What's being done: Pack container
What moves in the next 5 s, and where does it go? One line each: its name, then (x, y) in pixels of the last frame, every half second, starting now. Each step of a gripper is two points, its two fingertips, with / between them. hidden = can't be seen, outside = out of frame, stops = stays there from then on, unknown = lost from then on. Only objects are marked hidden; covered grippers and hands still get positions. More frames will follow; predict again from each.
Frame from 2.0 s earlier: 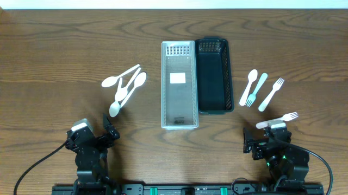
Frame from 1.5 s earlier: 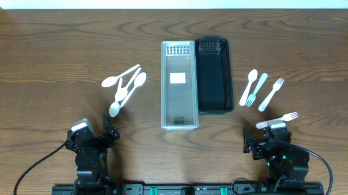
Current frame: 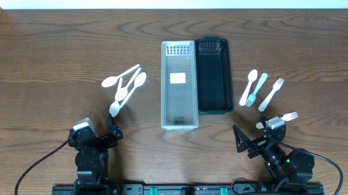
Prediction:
white plastic fork: (277, 120) (277, 120) (277, 120) (277, 120) (277, 120) (277, 122) (274, 114) (258, 66) (227, 79) (214, 83) (214, 83)
robot's left gripper: (82, 124)/(108, 115) (94, 121)/(119, 114) (85, 81)/(114, 74) (89, 76)/(117, 72) stops
robot's right gripper: (235, 126)/(259, 116) (247, 107)/(273, 105) (251, 83)/(276, 91) (275, 103)/(294, 121) (271, 109)/(284, 124) (278, 114)/(283, 121) (279, 119)/(281, 121) (247, 57)/(248, 58) (207, 79)/(218, 81) (271, 69)/(289, 79) (273, 86)/(286, 95)

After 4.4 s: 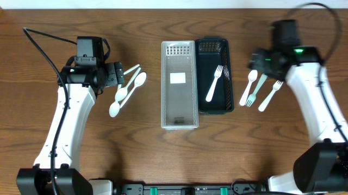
white plastic fork: (271, 94) (271, 94) (271, 94) (264, 76) (257, 58) (230, 63) (209, 78) stops
mint green plastic fork: (257, 90) (257, 90) (257, 90) (257, 90) (257, 90) (257, 90) (257, 90) (257, 90) (259, 92) (257, 73) (232, 74)
robot's right gripper: (256, 63)/(276, 71) (274, 84)/(288, 94) (270, 91)/(281, 99) (274, 96)/(275, 97) (259, 62)/(260, 63) (204, 68)/(210, 69) (253, 61)/(270, 67) (264, 80)/(277, 88) (259, 85)/(265, 89) (268, 82)/(268, 82) (213, 58)/(214, 58)

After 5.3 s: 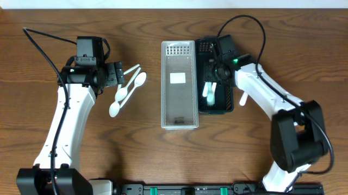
mint green plastic fork: (210, 88) (208, 93) (204, 93) (201, 93) stops
white wide-handled spoon: (249, 87) (249, 87) (249, 87) (250, 85) (248, 72) (218, 64) (203, 79) stops
robot's left gripper: (89, 77)/(117, 73) (89, 77)/(117, 73) (89, 77)/(117, 73) (89, 77)/(117, 73) (89, 77)/(117, 73) (91, 77)/(119, 73) (102, 84)/(129, 81) (117, 83)/(137, 88) (127, 86)/(141, 91) (133, 88)/(143, 92) (136, 89)/(143, 92)
robot's right gripper: (206, 74)/(217, 74) (262, 59)/(277, 66) (248, 79)/(260, 85) (251, 84)/(254, 85) (258, 49)/(259, 49) (213, 65)/(218, 65) (243, 45)/(267, 52) (294, 53)/(317, 70) (291, 57)/(314, 74) (290, 59)/(314, 75) (289, 62)/(313, 78)

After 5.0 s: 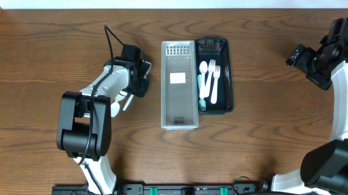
white thin-handled spoon: (135, 90) (152, 77) (169, 75) (185, 94) (189, 96) stops
white thin-handled spoon: (127, 85) hidden hidden hidden (127, 85) (127, 85) (132, 80) (145, 83) (164, 95) (177, 104) (177, 104)
robot's left gripper: (136, 89)/(143, 92) (137, 94)/(138, 94) (178, 74)/(180, 75) (151, 68)/(173, 72) (118, 71)/(136, 77) (126, 81)/(137, 87) (131, 90)/(131, 90) (166, 65)/(166, 66) (161, 74)/(181, 83) (102, 75)/(124, 76) (106, 90)/(123, 92)

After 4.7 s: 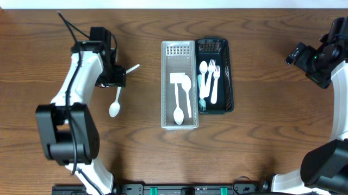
white thin-handled spoon: (116, 98) (116, 98) (126, 83) (143, 72) (177, 87) stops
white thin-handled spoon: (120, 76) (120, 76) (120, 76) (120, 76) (120, 76) (120, 76) (120, 76) (121, 81) (136, 82) (160, 79) (179, 76)
robot's left gripper: (101, 83)/(121, 84) (110, 95)/(123, 97) (117, 106)/(118, 106) (154, 64)/(154, 64) (169, 76)/(183, 81) (114, 57)/(132, 66) (114, 68)/(124, 78) (120, 79)/(123, 82) (129, 80)/(129, 80) (169, 67)/(170, 67) (161, 67)/(173, 69)
robot's right gripper: (289, 59)/(312, 76) (289, 59)/(312, 76) (289, 59)/(312, 76) (289, 59)/(312, 76) (289, 59)/(312, 76) (288, 60)/(312, 77) (288, 62)/(311, 79) (287, 63)/(311, 80) (288, 62)/(311, 79) (288, 62)/(311, 78) (273, 50)/(298, 59)

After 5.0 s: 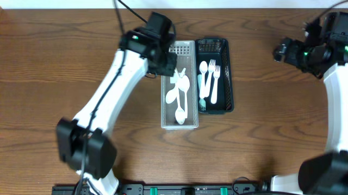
robot's left gripper: (161, 67)/(173, 69) (72, 70)/(114, 74) (42, 108)/(89, 109) (42, 108)/(89, 109) (42, 108)/(89, 109) (42, 108)/(89, 109) (43, 108)/(89, 109) (43, 108)/(89, 109) (43, 108)/(89, 109) (42, 108)/(89, 109) (39, 81)/(75, 67)
robot's right gripper: (273, 50)/(298, 59) (264, 58)/(298, 52) (274, 97)/(314, 86) (270, 104)/(307, 93) (276, 104)/(315, 97) (270, 115)/(305, 113) (255, 122)/(285, 121) (252, 126)/(280, 125) stops

